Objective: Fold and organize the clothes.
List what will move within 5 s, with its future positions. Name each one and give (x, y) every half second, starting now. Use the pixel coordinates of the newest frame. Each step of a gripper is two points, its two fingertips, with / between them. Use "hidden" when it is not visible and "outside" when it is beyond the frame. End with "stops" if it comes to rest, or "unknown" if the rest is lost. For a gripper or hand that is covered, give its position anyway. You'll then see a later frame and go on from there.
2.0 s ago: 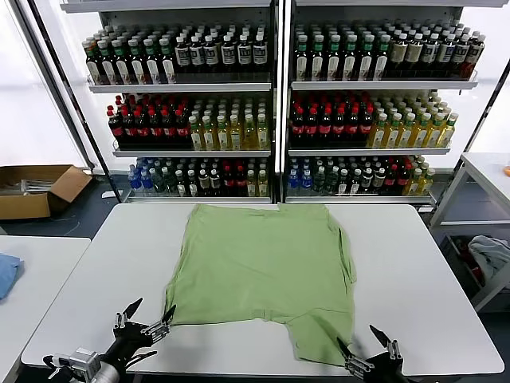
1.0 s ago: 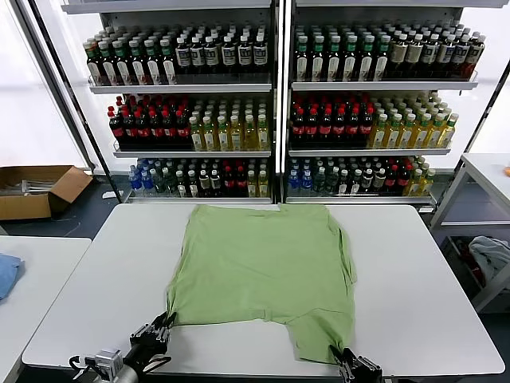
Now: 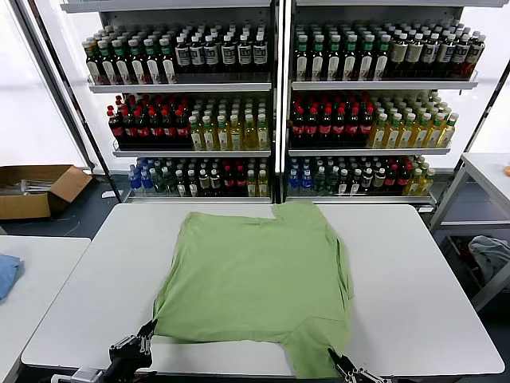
green polo shirt: (258, 283) (257, 287) (258, 270) (257, 264) (256, 263) (256, 263) (257, 263) (255, 267) (249, 284) (242, 299) (240, 302)
robot's left gripper: (152, 324)/(154, 324) (150, 306)/(152, 307) (161, 271)/(163, 271) (161, 267)/(166, 268) (145, 276)/(167, 277) (152, 286)/(179, 287) (165, 287)/(176, 288) (168, 293)/(169, 293) (147, 313)/(149, 313) (127, 335)/(135, 335) (99, 316)/(129, 318)
robot's right gripper: (330, 351)/(328, 352) (332, 331)/(330, 332) (333, 280)/(331, 280) (330, 263)/(318, 266) (347, 278)/(319, 286) (341, 300)/(325, 304) (336, 308)/(333, 308) (336, 313)/(334, 313) (336, 327)/(334, 328) (339, 341)/(328, 345) (356, 302)/(327, 311)

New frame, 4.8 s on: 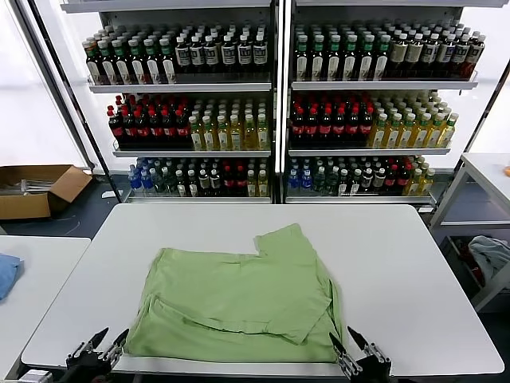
green polo shirt: (240, 302) (240, 302) (240, 302) (240, 302) (239, 302) (235, 299) (232, 298) stops
robot's left gripper: (105, 328)/(126, 329) (110, 295)/(143, 298) (135, 266)/(163, 271) (147, 252)/(173, 257) (155, 251)/(178, 256) (163, 258)/(170, 260) (166, 257)/(167, 257) (163, 247)/(165, 247) (165, 243)/(166, 243) (165, 241)/(166, 242) (161, 242)/(162, 242)
robot's right gripper: (351, 324)/(329, 331) (348, 271)/(319, 279) (324, 237)/(300, 244) (313, 227)/(291, 233) (307, 230)/(293, 234) (296, 235)/(294, 235) (295, 226)/(293, 226) (297, 225)/(295, 225) (302, 235)/(288, 237) (290, 238)/(288, 238) (291, 234)/(289, 234)

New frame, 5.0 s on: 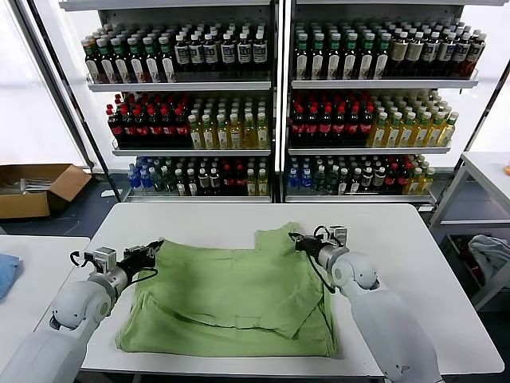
green polo shirt: (231, 296) (230, 294) (230, 308) (231, 318) (232, 322) (233, 322) (233, 322) (204, 317) (143, 307) (145, 306) (158, 310)
robot's left gripper: (161, 242)/(162, 242) (152, 240)/(154, 240) (141, 260)/(143, 261) (136, 300)/(141, 301) (103, 293)/(129, 296) (117, 318)/(148, 314) (138, 321)/(150, 319) (117, 306)/(120, 305) (32, 265)/(34, 265) (121, 262)/(123, 263) (194, 299)/(196, 300)
robot's right gripper: (291, 234)/(289, 234) (294, 228)/(292, 228) (303, 257)/(301, 257) (317, 302)/(311, 303) (360, 287)/(335, 292) (386, 282)/(354, 289) (391, 281)/(358, 288) stops

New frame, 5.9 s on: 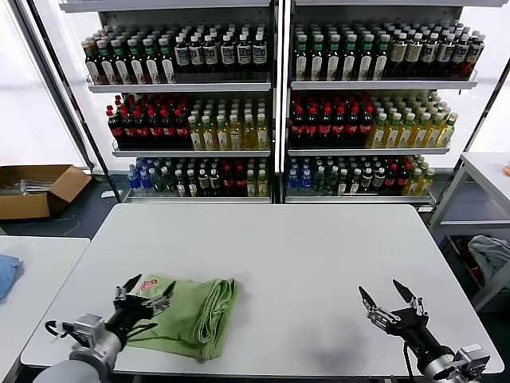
green polo shirt: (180, 317) (180, 317) (180, 317) (140, 306) (100, 295) (68, 284) (84, 279) (142, 283) (177, 290) (205, 294) (205, 294)
robot's left gripper: (141, 277)/(172, 283) (117, 291)/(149, 291) (131, 301)/(155, 301) (146, 301)/(151, 300) (100, 281)/(103, 280) (8, 252)/(12, 251) (68, 257)/(71, 256) (186, 273)/(188, 272) (232, 278)/(240, 276) (202, 254)/(227, 250) (156, 245)/(186, 242)
robot's right gripper: (392, 282)/(359, 287) (388, 280)/(356, 286) (390, 277)/(357, 283) (391, 277)/(358, 283) (390, 276)/(357, 282) (389, 276)/(357, 282) (393, 273)/(360, 279) (397, 276)/(363, 282) (388, 277)/(356, 284) (332, 281)/(302, 288) (266, 290)/(240, 299)

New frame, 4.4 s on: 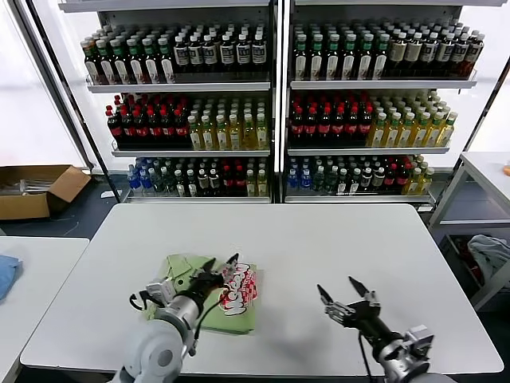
green polo shirt: (205, 294) (205, 294) (206, 295) (216, 296) (259, 298) (268, 298) stops
robot's left gripper: (217, 261)/(238, 256) (160, 244)/(190, 241) (147, 248)/(178, 246) (141, 250)/(173, 247) (144, 252)/(175, 249) (145, 254)/(177, 251) (145, 258)/(177, 255) (146, 261)/(177, 258) (146, 263)/(178, 259) (134, 258)/(166, 254) (108, 252)/(140, 249)
robot's right gripper: (348, 279)/(318, 286) (275, 288)/(248, 298) (245, 293)/(232, 298) (252, 299)/(250, 300) (309, 292)/(302, 296) (316, 278)/(293, 291) (307, 289)/(280, 301) (281, 272)/(253, 284) (277, 268)/(250, 281) (316, 251)/(285, 261) (380, 261)/(345, 267)

